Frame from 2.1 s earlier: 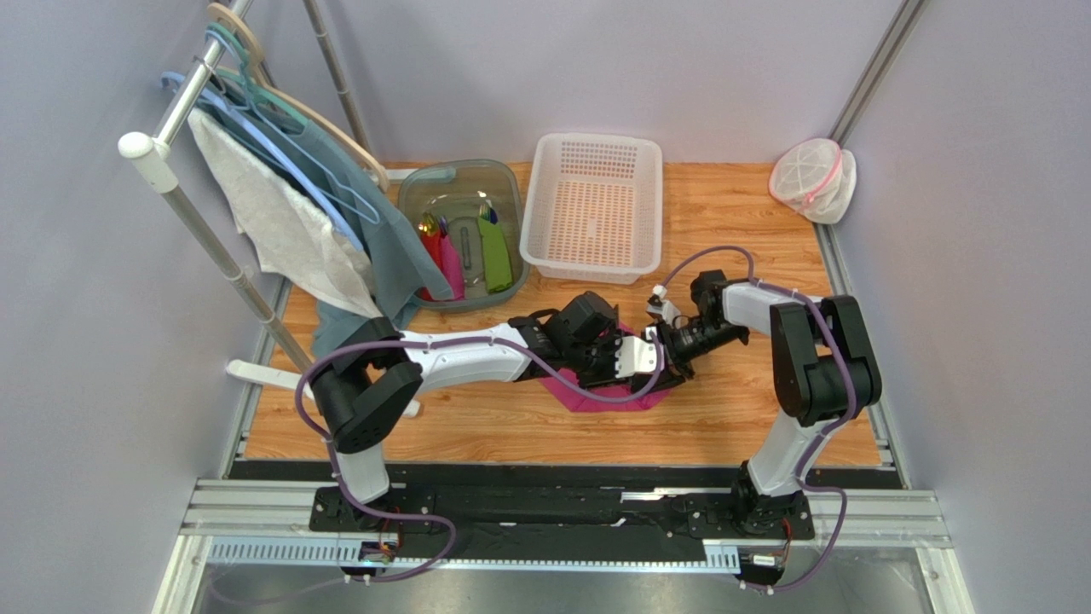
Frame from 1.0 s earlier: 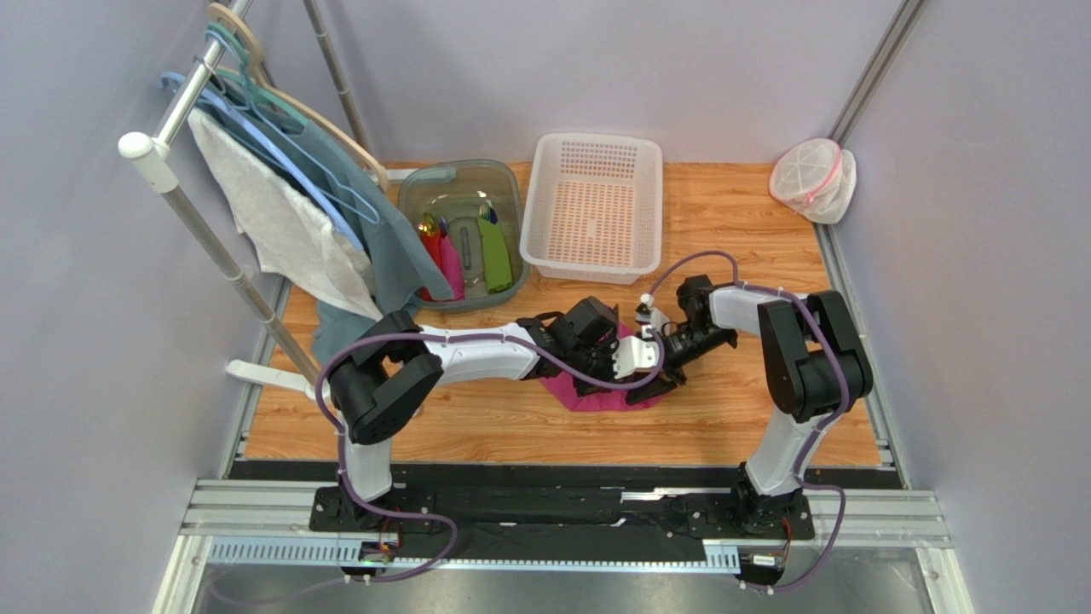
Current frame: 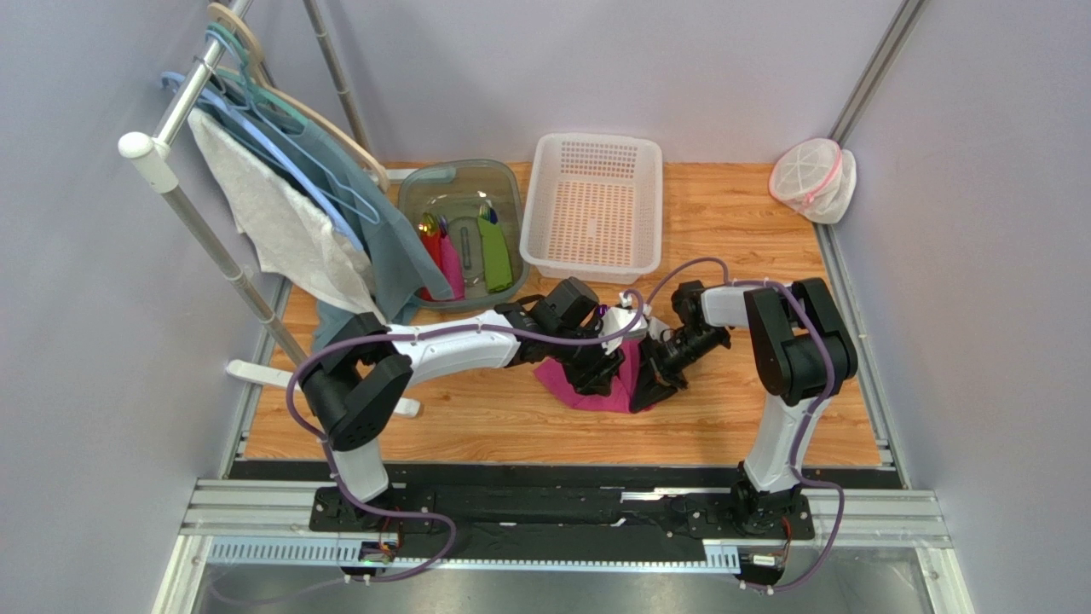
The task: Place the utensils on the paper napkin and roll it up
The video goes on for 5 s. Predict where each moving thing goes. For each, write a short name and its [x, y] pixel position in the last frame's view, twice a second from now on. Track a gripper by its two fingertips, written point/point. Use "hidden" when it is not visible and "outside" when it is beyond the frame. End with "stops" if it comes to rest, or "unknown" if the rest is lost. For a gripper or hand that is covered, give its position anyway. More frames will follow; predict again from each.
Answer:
robot's left gripper: [604, 379]/[610, 394] [604, 389]/[605, 391] [603, 388]/[604, 389] [606, 388]/[607, 390] [598, 400]/[598, 400] stops
robot's right gripper: [631, 408]/[631, 408] [632, 402]/[632, 402] [630, 402]/[630, 402] [630, 404]/[630, 404] [634, 403]/[634, 403] [640, 383]/[640, 383] [630, 395]/[630, 395] [627, 396]/[627, 396] [626, 404]/[626, 404] stops

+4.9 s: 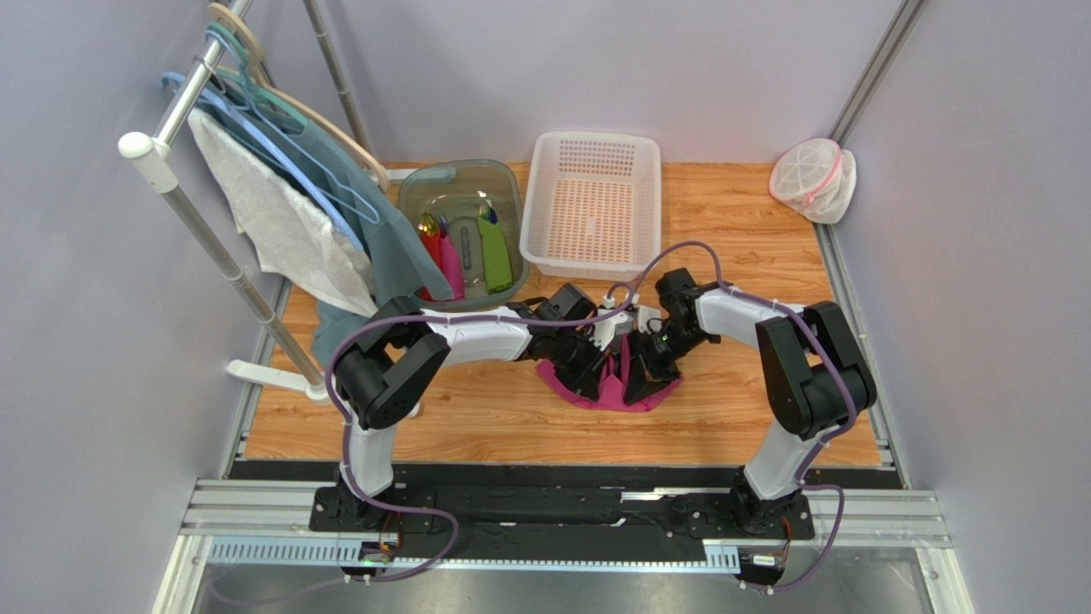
robot's right gripper: [625, 402]/[625, 402] [628, 408]/[629, 408] [637, 379]/[653, 381] [655, 370]/[684, 377] [639, 367]/[658, 377] [634, 361]/[644, 370] [639, 373]/[641, 374] [622, 374]/[622, 374] [601, 373]/[601, 373] [600, 376]/[600, 376] [591, 366]/[603, 377]

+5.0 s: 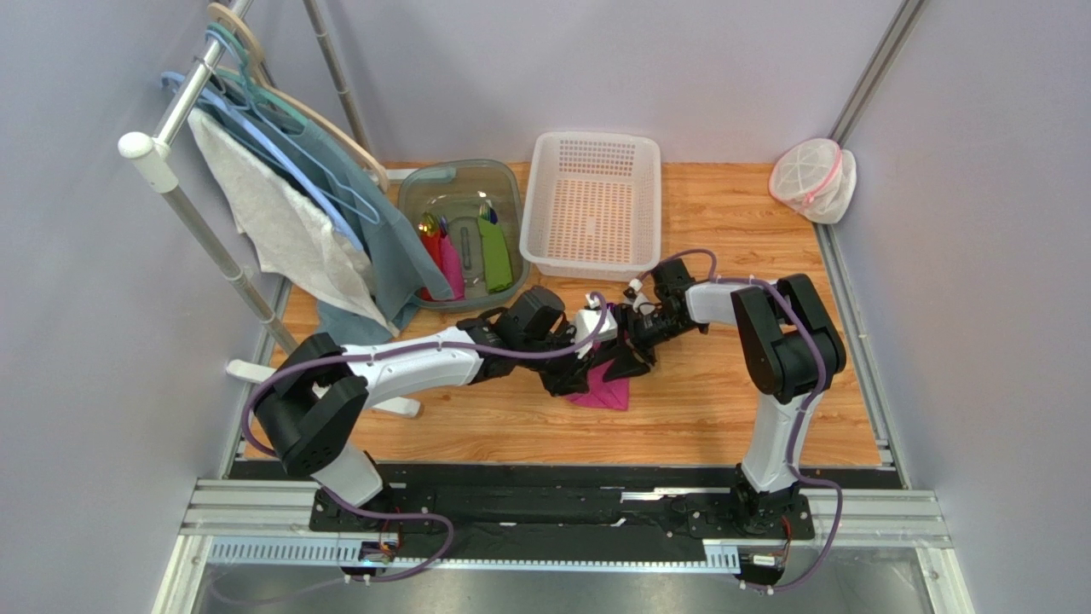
robot's left gripper: [586, 384]/[589, 391] [604, 383]/[604, 383] [606, 380]/[606, 380] [601, 393]/[601, 393] [600, 394]/[600, 394] [600, 398]/[600, 398] [596, 392]/[596, 392] [593, 371]/[593, 371] [594, 387]/[594, 387] [592, 391]/[592, 391] [560, 380]/[566, 395]
robot's right gripper: [590, 365]/[603, 377] [593, 368]/[600, 375] [594, 369]/[600, 374] [594, 362]/[599, 367] [613, 337]/[613, 337] [608, 349]/[608, 349] [604, 357]/[604, 357] [602, 358]/[602, 358] [599, 362]/[599, 362] stops

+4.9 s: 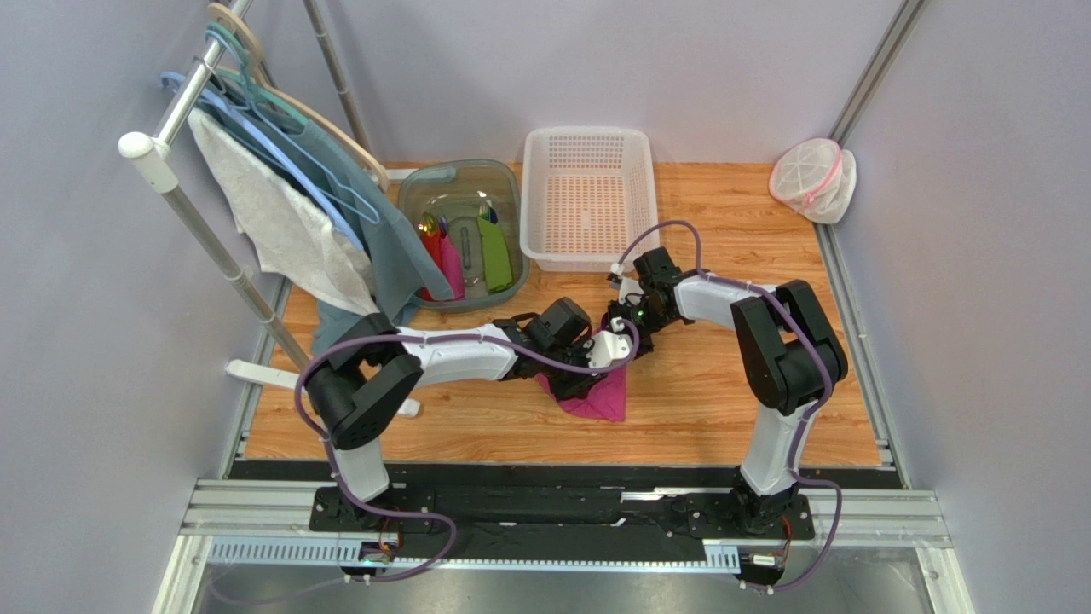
robot's left gripper: [583, 388]/[585, 396] [523, 364]/[545, 382] [549, 372]/[566, 375] [557, 374]/[569, 373] [542, 381]/[543, 381] [566, 371]/[566, 371] [574, 376]/[583, 376] [555, 369]/[572, 370] [560, 375]/[563, 375] [599, 372]/[599, 372] [588, 375]/[588, 376]

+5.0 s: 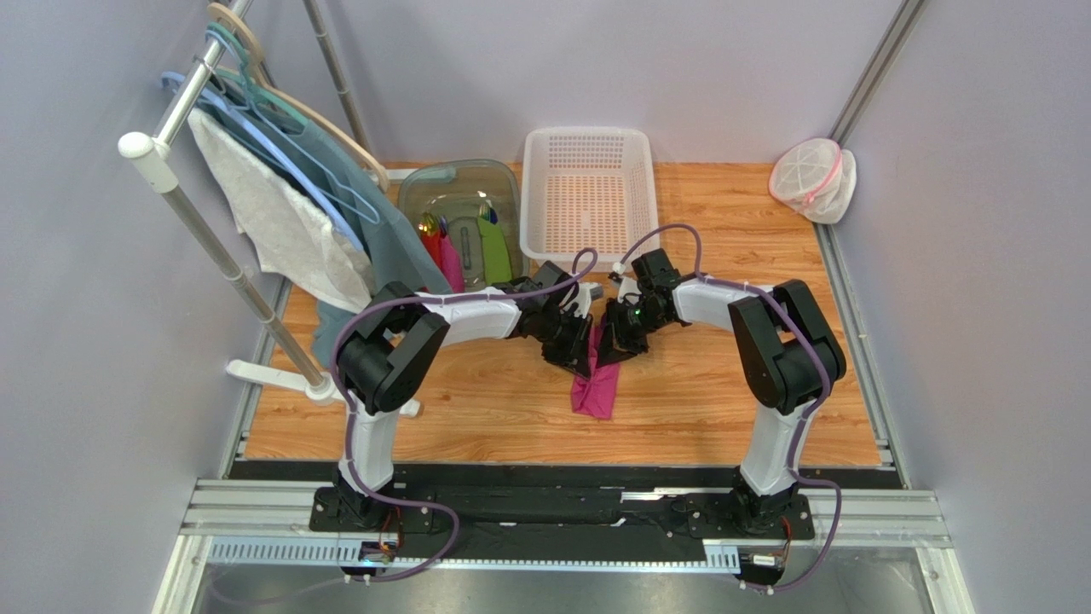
robot's left gripper: [587, 375]/[587, 375] [578, 370]/[578, 370] [577, 370]/[577, 370] [577, 369]/[577, 369] [591, 371]/[591, 371] [605, 381]/[605, 381] [606, 390]/[606, 390] stops
robot's right gripper: [595, 364]/[595, 364] [600, 351]/[601, 351] [607, 345]/[607, 345] [609, 356]/[609, 356] [609, 356]/[609, 356] [609, 356]/[609, 356] [609, 356]/[609, 356] [615, 353]/[617, 353] [616, 336]/[625, 340] [611, 353]/[619, 356] [616, 361]/[616, 361]

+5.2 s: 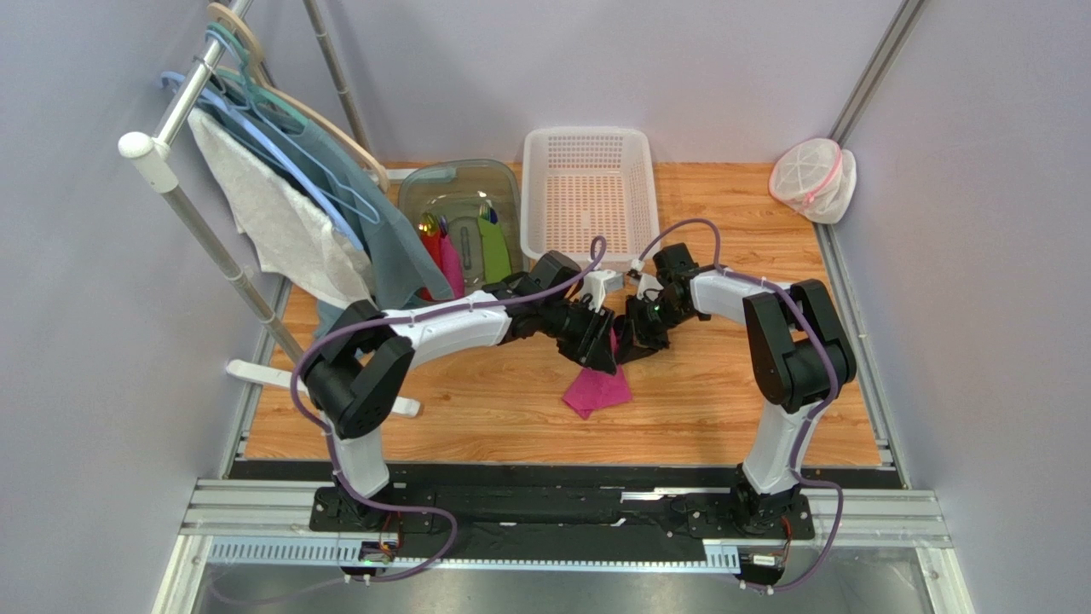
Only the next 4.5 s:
robot's left gripper: [607, 368]/[616, 373] [601, 378]/[601, 378] [592, 397]/[592, 397] stops

